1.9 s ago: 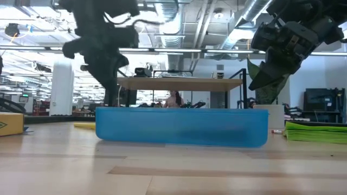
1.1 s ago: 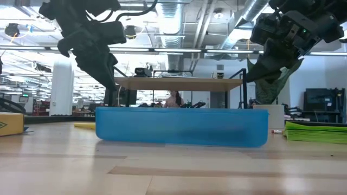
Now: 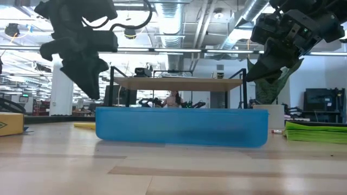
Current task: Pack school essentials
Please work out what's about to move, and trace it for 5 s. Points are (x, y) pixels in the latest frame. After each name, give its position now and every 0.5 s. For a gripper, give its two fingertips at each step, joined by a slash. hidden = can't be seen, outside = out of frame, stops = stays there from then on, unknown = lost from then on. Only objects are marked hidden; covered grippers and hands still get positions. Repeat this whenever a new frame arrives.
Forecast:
yellow marker: (93, 126) (93, 126) (93, 126) (93, 126) (79, 126) (74, 126) (72, 126) (70, 125) (68, 125) (70, 123) (80, 122)
robot's left gripper: (97, 98)/(94, 98) (89, 100)/(85, 100) (105, 96)/(98, 97) (104, 121)/(95, 125) (97, 134)/(91, 135) (93, 131)/(93, 131) (93, 124)/(93, 124) (91, 124)/(91, 124) (80, 123)/(78, 124) (90, 123)/(83, 126) (83, 132)/(80, 133)

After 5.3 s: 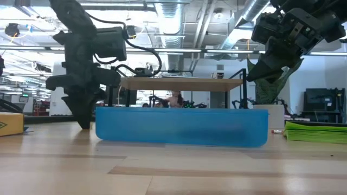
robot's left gripper: (82, 129)/(82, 129) (94, 96)/(95, 97) (83, 121)/(75, 126) (87, 116)/(78, 119) (91, 116)/(83, 118) (94, 117)/(86, 119) (91, 114)/(83, 117) (87, 112)/(77, 116) (89, 112)/(78, 115) (95, 116)/(85, 119) (92, 128)/(83, 130)

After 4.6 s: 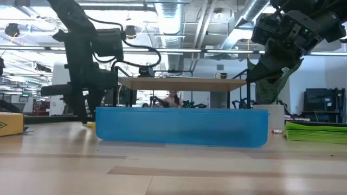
yellow marker: (91, 125) (88, 125) (81, 125) (76, 125) (74, 124) (73, 124) (73, 125) (71, 125) (76, 126) stops
robot's left gripper: (95, 119)/(85, 122) (90, 129)/(82, 131) (82, 130)/(82, 130) (80, 131)/(80, 131) (75, 131)/(75, 131) (85, 126)/(85, 126) (86, 125)/(86, 125) (84, 123)/(84, 123) (98, 105)/(98, 105) (110, 77)/(110, 77) (86, 102)/(86, 102)

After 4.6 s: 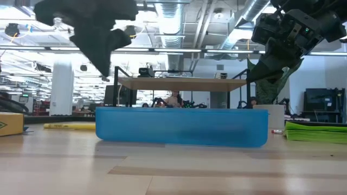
yellow marker: (76, 126) (76, 126) (76, 126) (75, 126) (70, 127) (66, 127) (63, 127) stops
robot's left gripper: (105, 76)/(105, 76) (90, 99)/(90, 99) (97, 112)/(88, 114) (92, 135)/(83, 137) (88, 133)/(87, 133) (93, 127)/(93, 127) (97, 119)/(97, 119) (97, 117)/(97, 117) (106, 114)/(106, 114) (110, 111)/(110, 111) (86, 117)/(85, 117)

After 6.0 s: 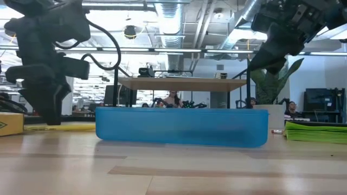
yellow marker: (61, 128) (60, 128) (44, 127) (51, 127) (61, 126) (94, 96) (149, 78) (168, 107) (180, 125) stops
robot's left gripper: (58, 124)/(53, 125) (63, 116)/(57, 115) (39, 132)/(32, 134) (45, 133)/(42, 134) (58, 127)/(58, 127) (91, 98)/(91, 98) (143, 81)/(143, 81) (162, 99)/(159, 97) (169, 48)/(166, 43) outside outside
robot's right gripper: (251, 64)/(249, 69) (251, 64)/(249, 69) (251, 64)/(249, 69) (251, 63)/(249, 69) (251, 63)/(249, 69) (251, 63)/(248, 68) (247, 66)/(246, 71) (264, 65)/(261, 70) (290, 77)/(288, 82) (293, 100)/(293, 102) (276, 119)/(276, 120)

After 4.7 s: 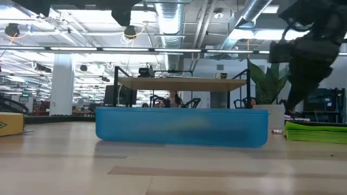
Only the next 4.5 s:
orange pencil with eraser: (287, 133) (287, 133) (286, 133) (284, 133) (283, 133) stops
robot's right gripper: (287, 106)/(287, 109) (278, 131)/(278, 130) (276, 139)/(276, 138) (277, 138)/(277, 138) (270, 120)/(270, 120) (267, 127)/(267, 128) (270, 140)/(269, 140) (271, 139)/(270, 139) (265, 122)/(265, 122) (298, 109)/(298, 110)

